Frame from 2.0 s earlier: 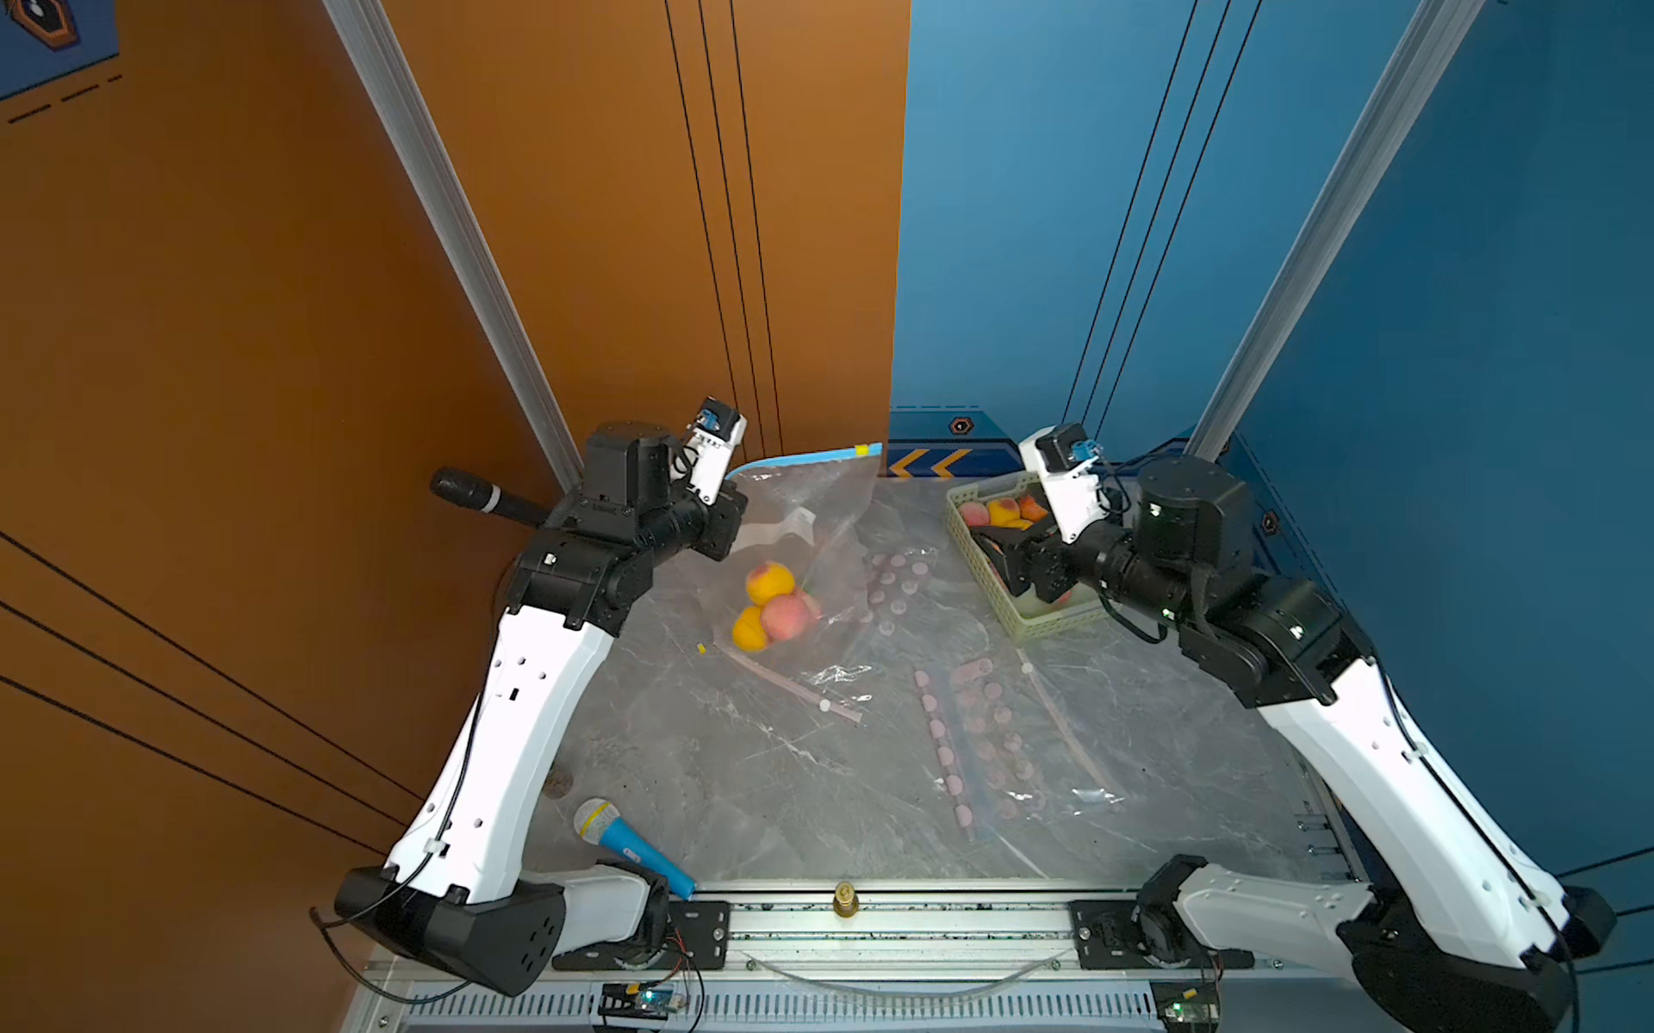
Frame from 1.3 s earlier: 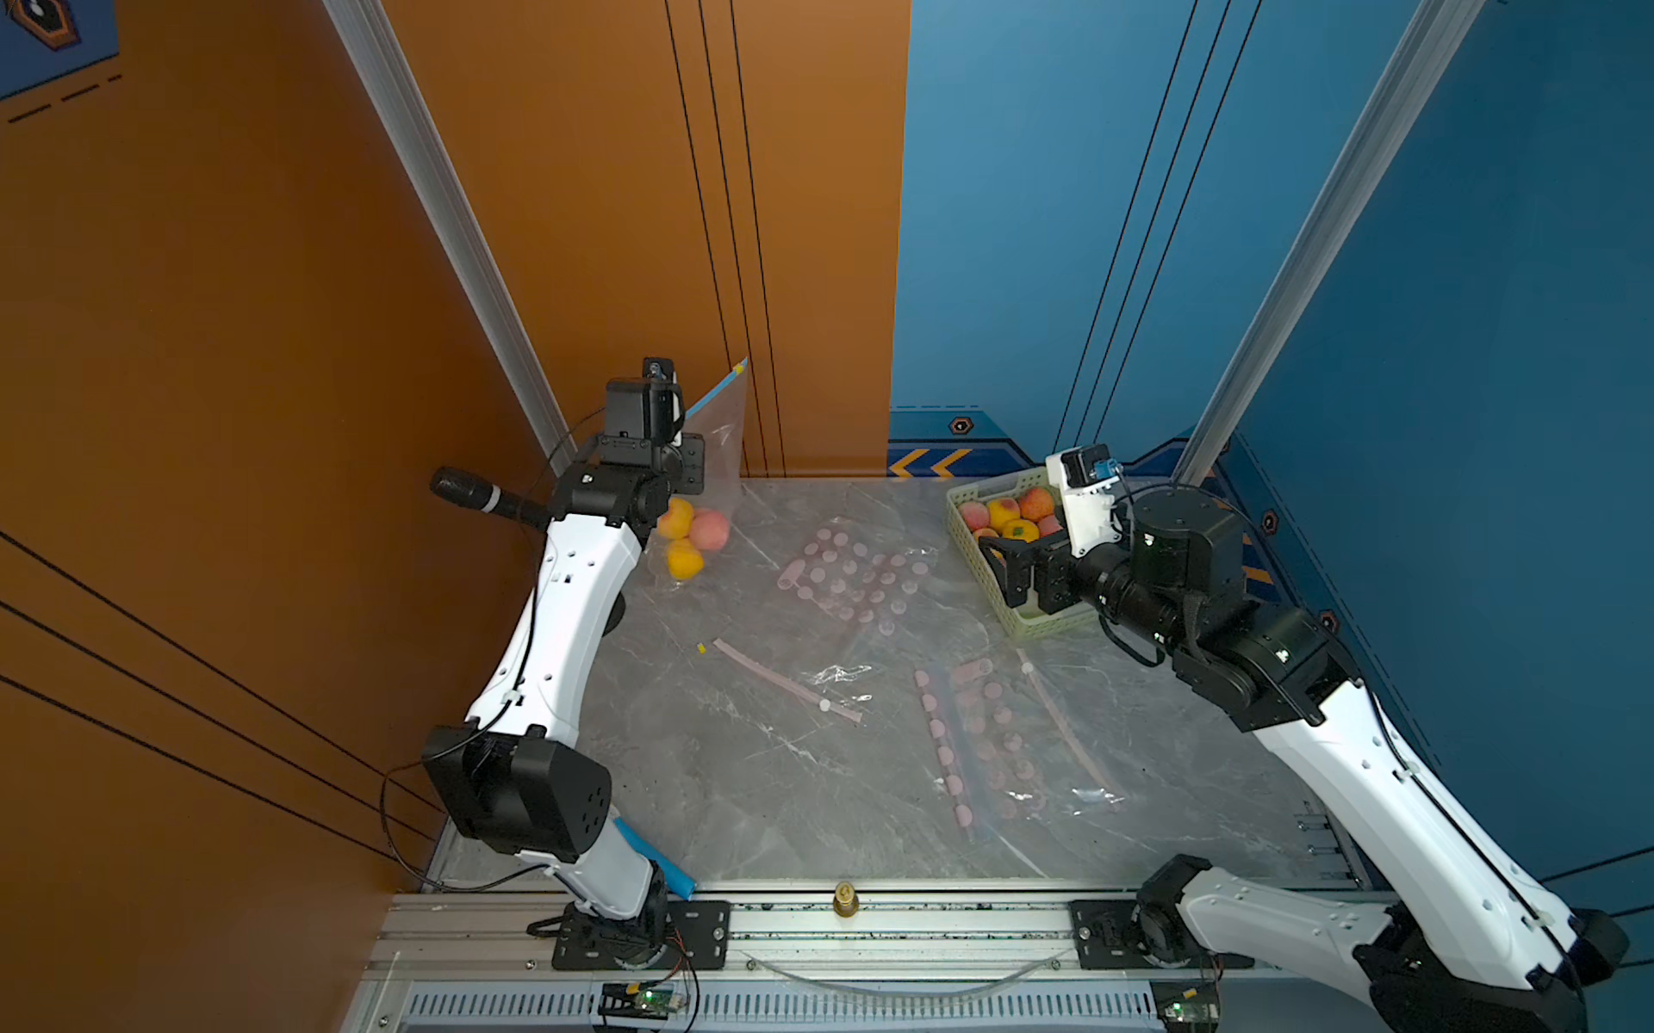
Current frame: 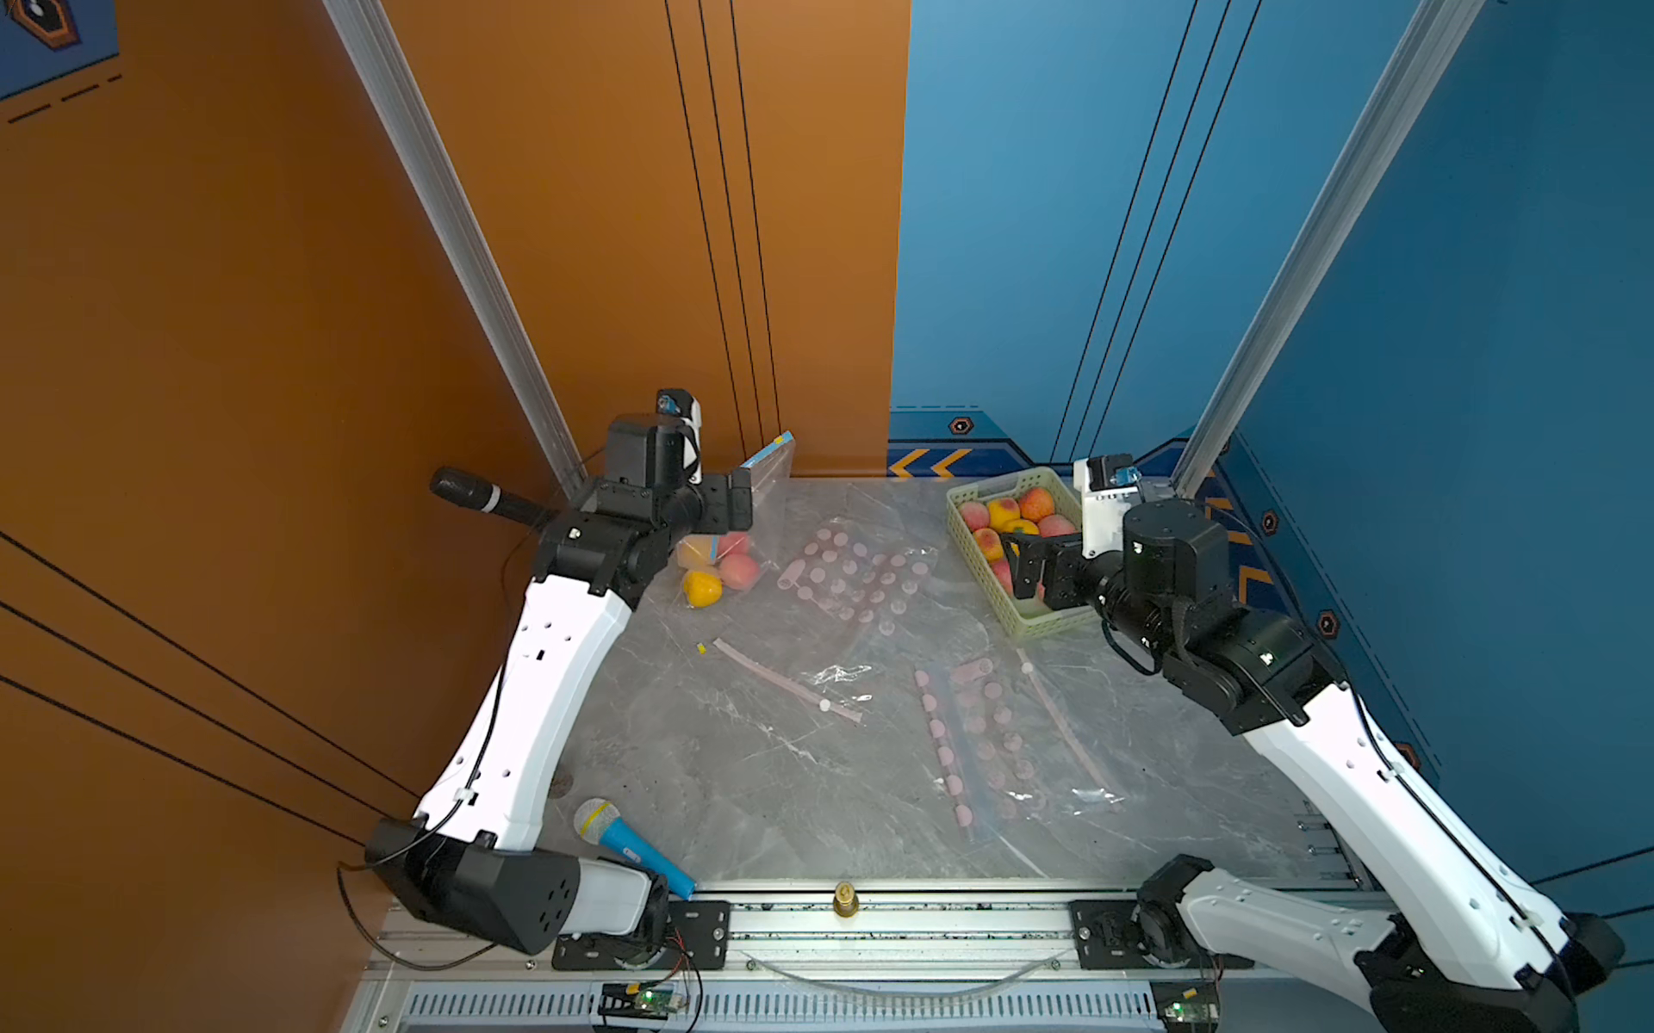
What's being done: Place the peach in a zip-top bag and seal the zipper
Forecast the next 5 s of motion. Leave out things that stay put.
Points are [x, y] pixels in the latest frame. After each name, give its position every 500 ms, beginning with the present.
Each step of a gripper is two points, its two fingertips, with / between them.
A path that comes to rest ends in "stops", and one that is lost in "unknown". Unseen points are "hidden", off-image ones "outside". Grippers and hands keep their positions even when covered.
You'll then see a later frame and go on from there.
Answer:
clear pink-dotted zip-top bag: [824, 617] [824, 617] [824, 617] [825, 617] [836, 617] [850, 617] [850, 617] [850, 617] [845, 617] [867, 607] [908, 591]
robot's left gripper: [673, 483]/[747, 484] [764, 652]/[825, 662] [713, 652]/[770, 646] [705, 638]/[756, 632] [740, 647]/[751, 645] [765, 649]/[766, 648] [739, 661]/[768, 650] [747, 675]/[778, 670] [758, 679]/[777, 677] [759, 668]/[779, 665] [815, 613]/[864, 653]
robot's right gripper: [1006, 537]/[1081, 527] [1060, 624]/[1132, 642] [989, 668]/[1048, 676] [944, 661]/[998, 666] [945, 659]/[997, 664] [950, 662]/[996, 673] [950, 657]/[988, 672] [909, 623]/[947, 634] [863, 619]/[881, 625] [871, 603]/[872, 603] [913, 565]/[914, 565]

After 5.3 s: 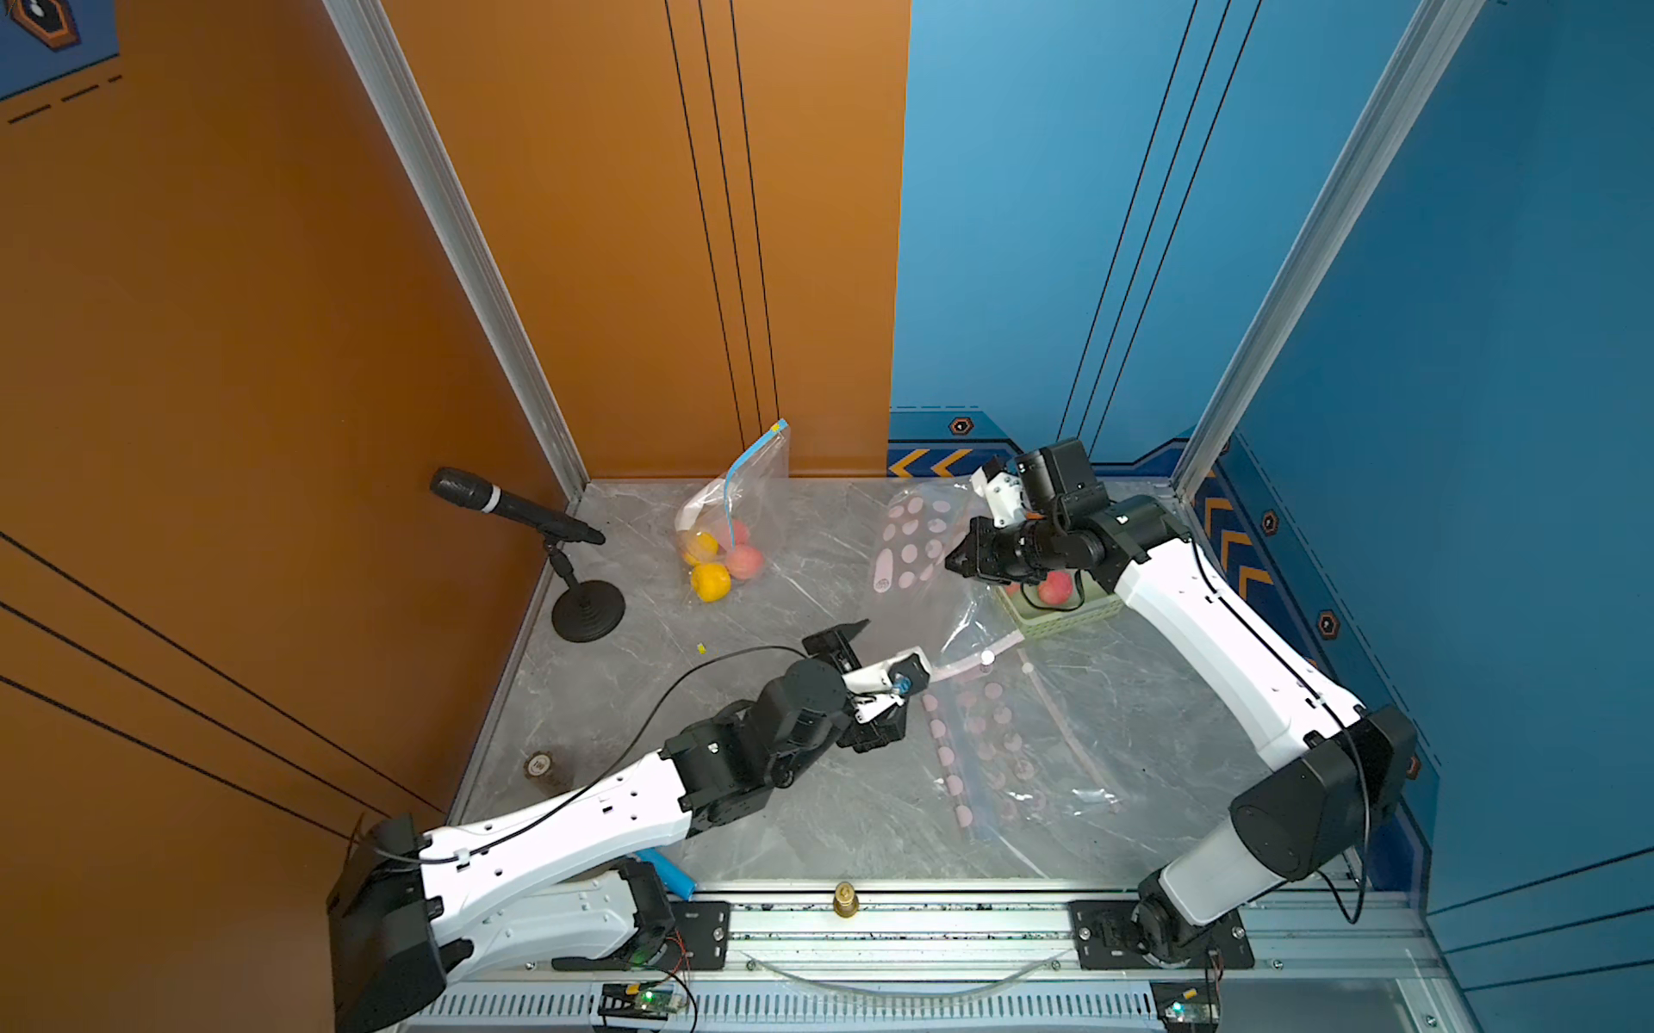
clear pink-dotted zip-top bag: [933, 581] [931, 583] [913, 590] [866, 594] [866, 596] [866, 598] [867, 599] [870, 598] [873, 597] [891, 588] [897, 586]
robot's left gripper: [866, 624]/[904, 691] [888, 627]/[906, 665] [869, 643]/[870, 644] [790, 622]/[791, 622] [811, 593]/[813, 594] [830, 605]/[831, 605] [836, 608]/[837, 609] [838, 609]/[840, 609] [848, 613]/[849, 613] [782, 599]/[814, 613] [825, 581]/[872, 608]
robot's right gripper: [947, 564]/[948, 564] [949, 572]/[950, 572] [913, 562]/[932, 566] [959, 542]/[992, 550] [877, 589]/[905, 587] [848, 588]/[867, 587] [857, 574]/[866, 574] [853, 577]/[858, 576] [847, 569]/[850, 569] [874, 561]/[875, 561] [880, 567]/[881, 567]

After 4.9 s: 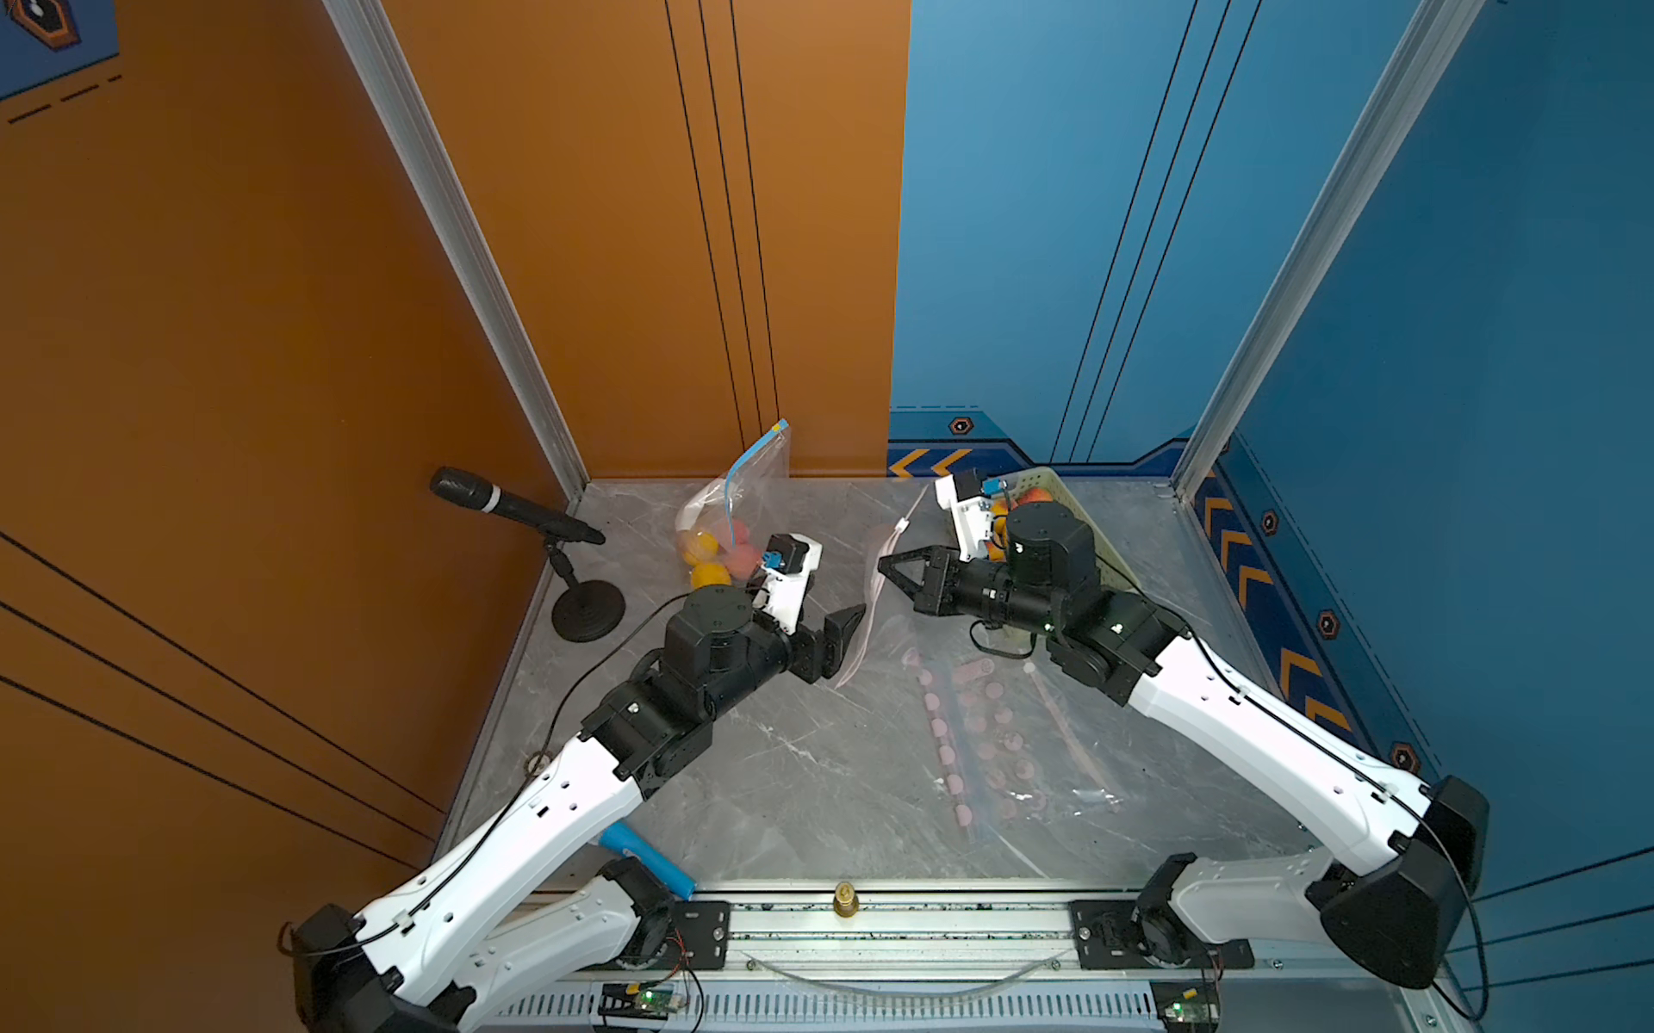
clear pink-dotted zip-top bag: [897, 586] [897, 586] [897, 586] [886, 588] [867, 590] [833, 598] [838, 594] [847, 599] [846, 610] stops
robot's left gripper: [817, 583]/[864, 609] [831, 575]/[875, 600] [846, 581]/[872, 595] [845, 573]/[874, 586] [863, 585]/[865, 585] [812, 568]/[813, 569] [819, 581]/[820, 582] [842, 591]/[843, 591] stops
robot's right gripper: [880, 565]/[881, 565] [880, 567]/[881, 567] [877, 569]/[878, 569] [876, 576]/[877, 576] [877, 584]/[877, 584] [883, 587]/[884, 587] [849, 598]/[881, 601] [854, 586]/[896, 597] [873, 607]/[920, 618] [877, 624]/[928, 625] [843, 634]/[902, 637]

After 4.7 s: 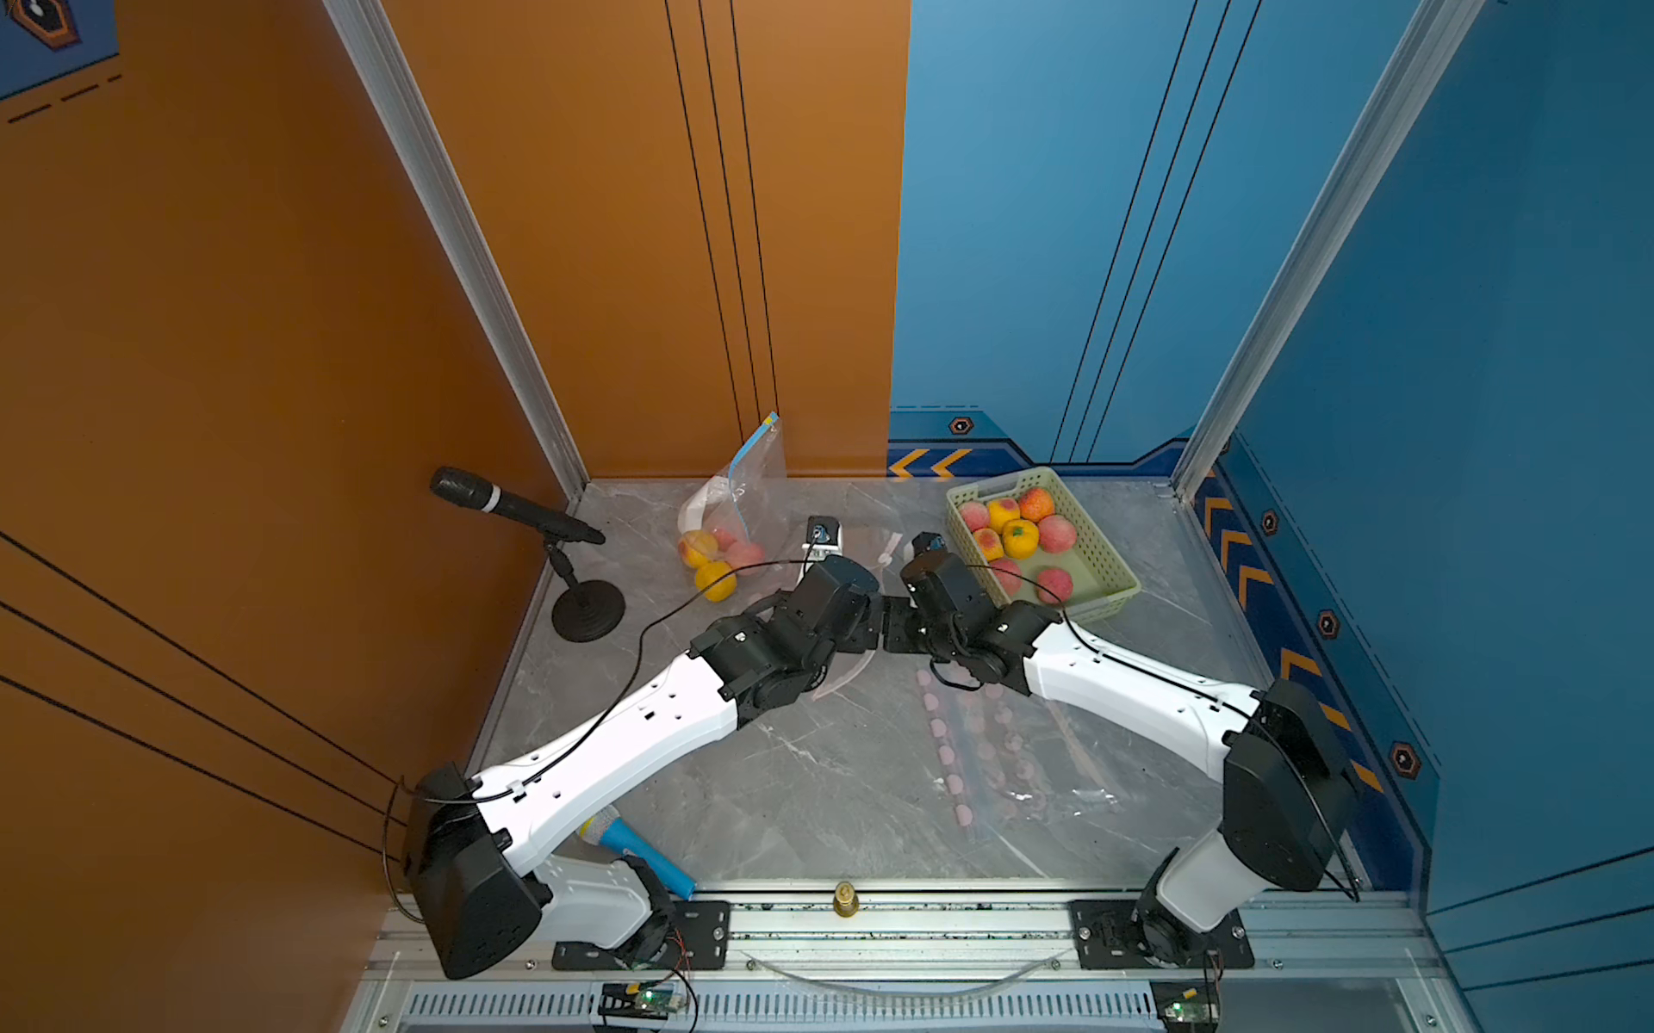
pink-red peach: [1054, 586] [1054, 586] [1054, 586] [1054, 586] [1054, 587] [1054, 588] [1054, 589] [1024, 590] [955, 592] [886, 594] [874, 607]
robot's right gripper: [858, 617]/[918, 621] [856, 643]/[913, 646] [866, 637]/[924, 633] [953, 581]/[1004, 590] [1038, 568]/[1085, 583] [1034, 570]/[1082, 578] [1036, 585]/[1073, 590] [1036, 576]/[1066, 579] [983, 556]/[1011, 558] [874, 604]/[897, 597] [851, 613]/[874, 607]

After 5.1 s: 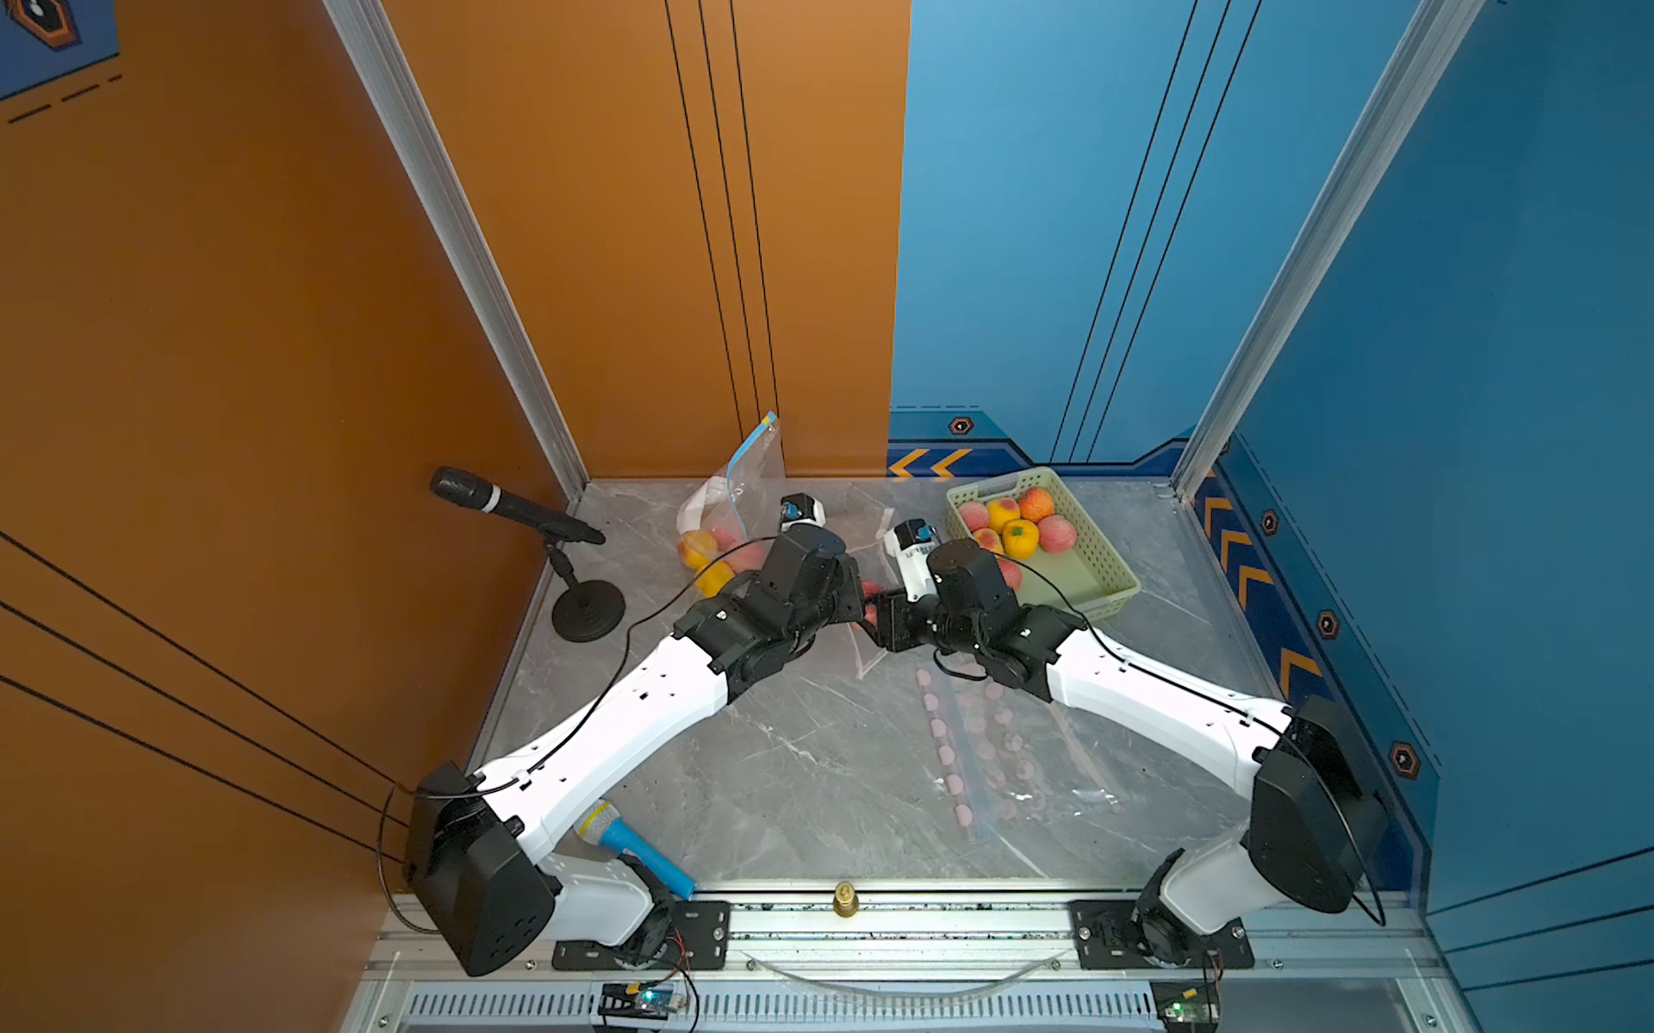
pink-red peach: [871, 609] [839, 629] [830, 633] [826, 635] [823, 636] [819, 638] [819, 638] [819, 638] [820, 637] [827, 631] [834, 630]
pink peach: [1005, 573] [1005, 573] hidden [1005, 573] [1006, 574] [1011, 576] [1016, 578] [1016, 567] [1015, 545] [947, 560] [886, 583]
robot's right gripper: [853, 609]/[877, 604] [851, 605]/[897, 597] [902, 567]/[947, 560] [1021, 529]/[1063, 545] [1003, 550]/[1040, 567] [994, 571]/[1029, 587] [995, 571]/[1031, 586] [999, 573]/[1028, 583] [1010, 541]/[1040, 549] [928, 582]/[959, 577] [860, 614]/[891, 602]

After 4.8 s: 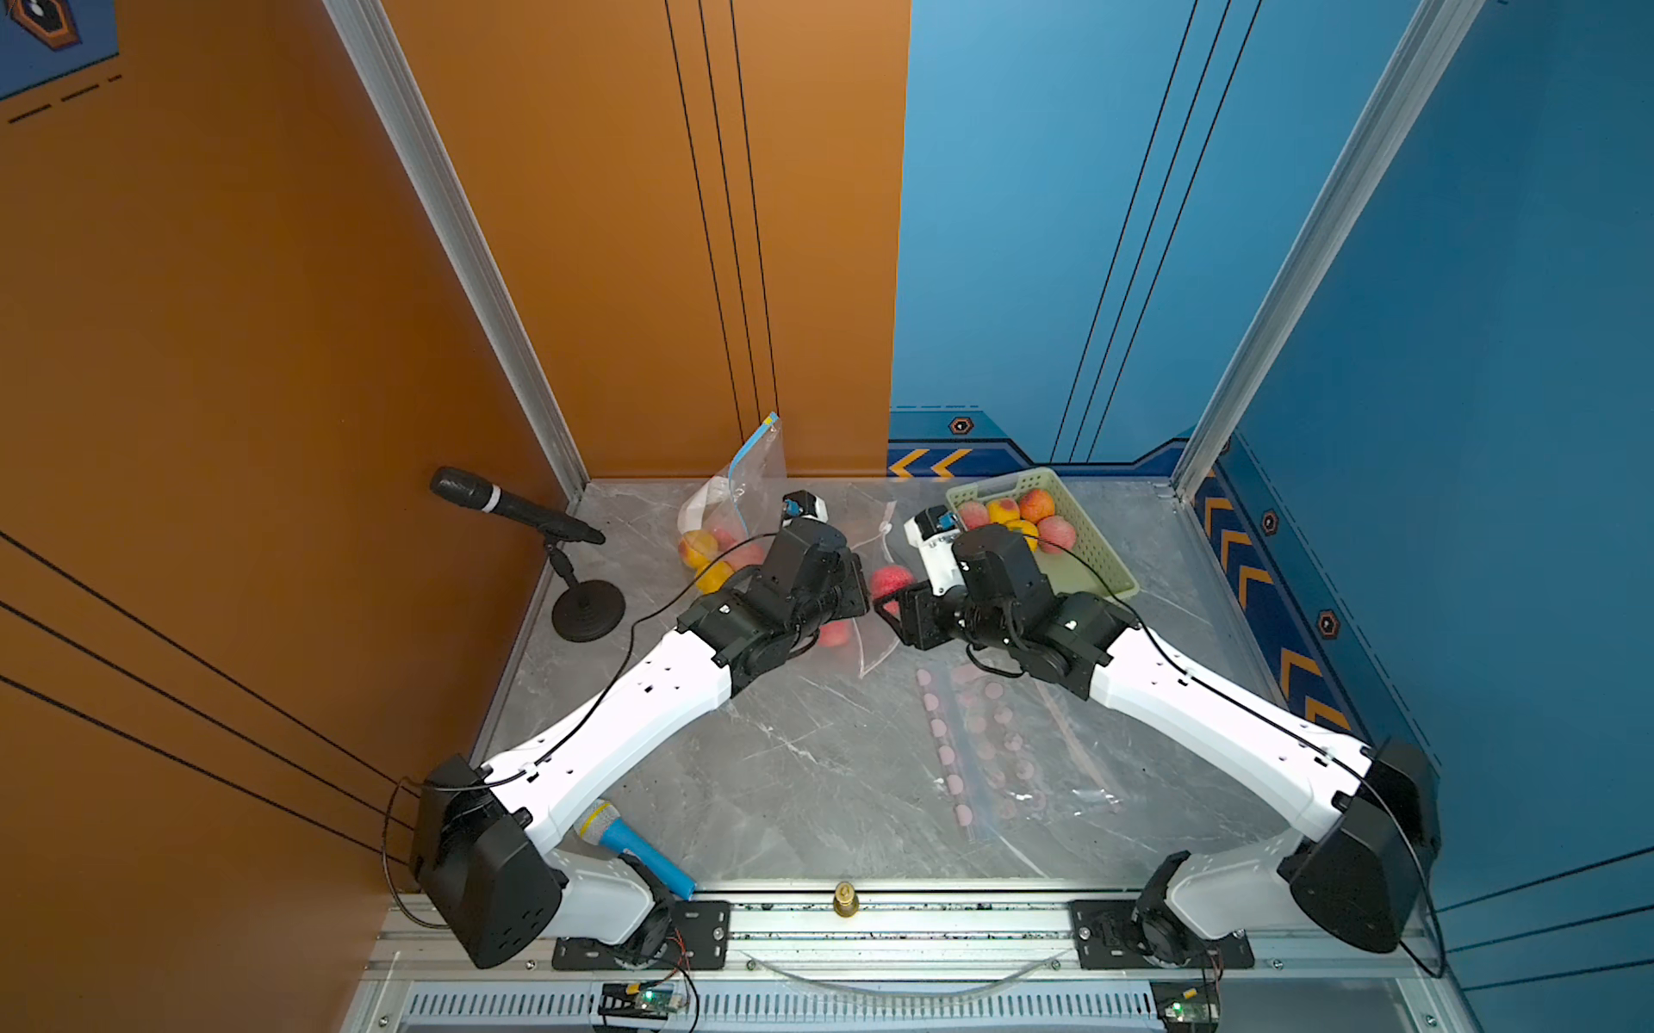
pink peach: [892, 586] [879, 578] [863, 635] stops
pale pink peach: [1054, 535] [1054, 535] [1054, 535] hidden [1054, 535] [1054, 535] hidden hidden [1057, 529] [1022, 541] [963, 561]
robot's right gripper: [878, 605]/[909, 594] [863, 597]/[895, 587] [857, 589]/[904, 576] [919, 552]/[960, 545] [1033, 532]/[1078, 545] [1050, 528]/[1090, 550] [1044, 532]/[1079, 559] [1042, 514]/[1074, 546] [1046, 523]/[1069, 548] [1056, 515]/[1082, 539] [976, 530]/[1008, 541]

